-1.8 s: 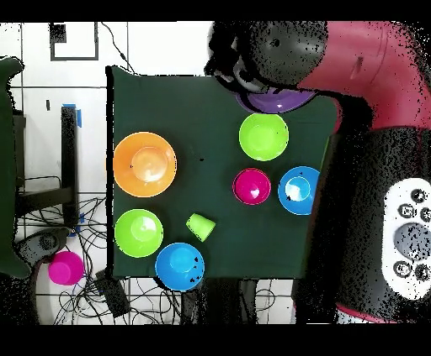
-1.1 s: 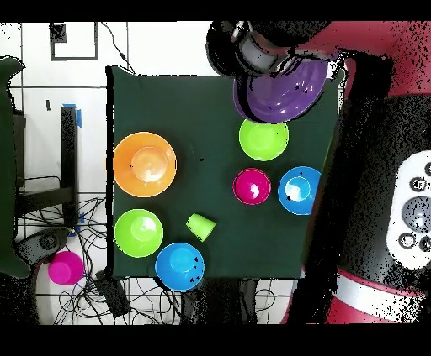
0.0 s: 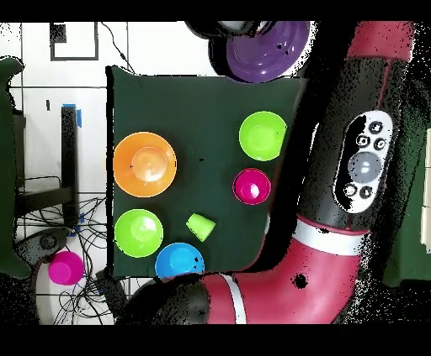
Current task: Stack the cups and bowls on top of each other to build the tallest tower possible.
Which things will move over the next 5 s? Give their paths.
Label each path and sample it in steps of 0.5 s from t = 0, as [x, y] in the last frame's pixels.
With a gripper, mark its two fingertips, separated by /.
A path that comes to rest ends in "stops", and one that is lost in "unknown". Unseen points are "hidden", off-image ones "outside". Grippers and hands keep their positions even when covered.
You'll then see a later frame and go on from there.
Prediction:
purple bowl: [264, 43] [251, 46] [242, 50] [246, 69] [247, 71] [245, 75] [244, 88] [251, 102] [257, 111] [252, 117] [238, 126]
gripper: [234, 13]/[234, 13] [222, 16]/[222, 16] [219, 31]/[219, 31] [221, 50]/[221, 50] [222, 51]/[222, 51] [219, 57]/[219, 57] [219, 72]/[219, 72] [228, 89]/[228, 89] [234, 96]/[234, 96] [229, 101]/[229, 101] [218, 111]/[218, 111]

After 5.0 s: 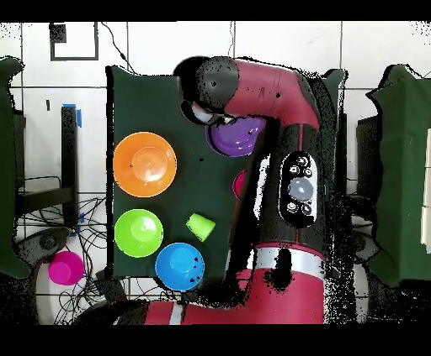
purple bowl: [238, 126] [241, 132] [245, 138] [253, 142] [260, 140] [247, 156] [246, 166] [253, 170] [256, 173] [257, 178] [256, 180]
gripper: [219, 109]/[219, 109] [221, 115]/[221, 115] [226, 121]/[226, 121] [231, 127]/[231, 127] [239, 125]/[239, 125] [228, 139]/[228, 139] [228, 149]/[228, 149] [238, 146]/[238, 146] [241, 153]/[241, 153] [242, 159]/[242, 159] [240, 165]/[240, 165]

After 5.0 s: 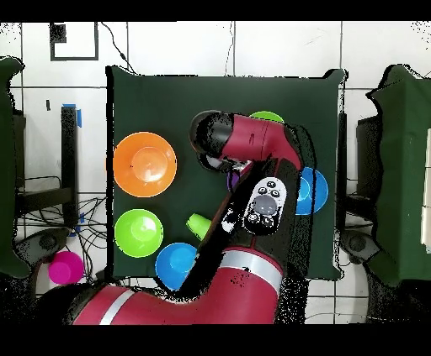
purple bowl: [255, 181] [253, 185] [253, 185] [251, 185] [247, 183] [244, 182] [243, 182] [243, 182] [245, 184] stops
gripper: [240, 165]/[240, 165] [239, 169]/[239, 169] [239, 169]/[239, 169] [238, 168]/[238, 168] [233, 164]/[233, 164] [231, 161]/[231, 161] [230, 161]/[230, 161] [229, 164]/[229, 164] [232, 168]/[232, 168] [235, 170]/[235, 170] [235, 171]/[235, 171]

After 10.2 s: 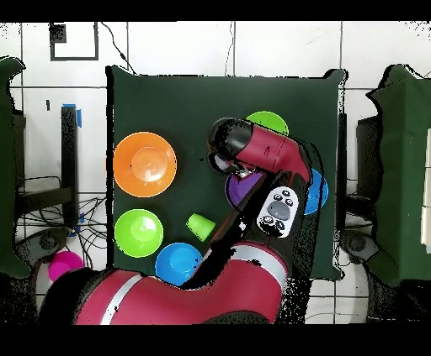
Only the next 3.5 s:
purple bowl: [251, 190] [251, 189] [246, 193] [243, 203] [252, 214] [266, 225] [275, 233] [275, 235]
gripper: [240, 169]/[240, 169] [239, 168]/[239, 168] [232, 171]/[232, 171] [227, 180]/[227, 180] [235, 197]/[235, 197] [253, 209]/[253, 209] [261, 210]/[261, 210] [254, 216]/[254, 216]

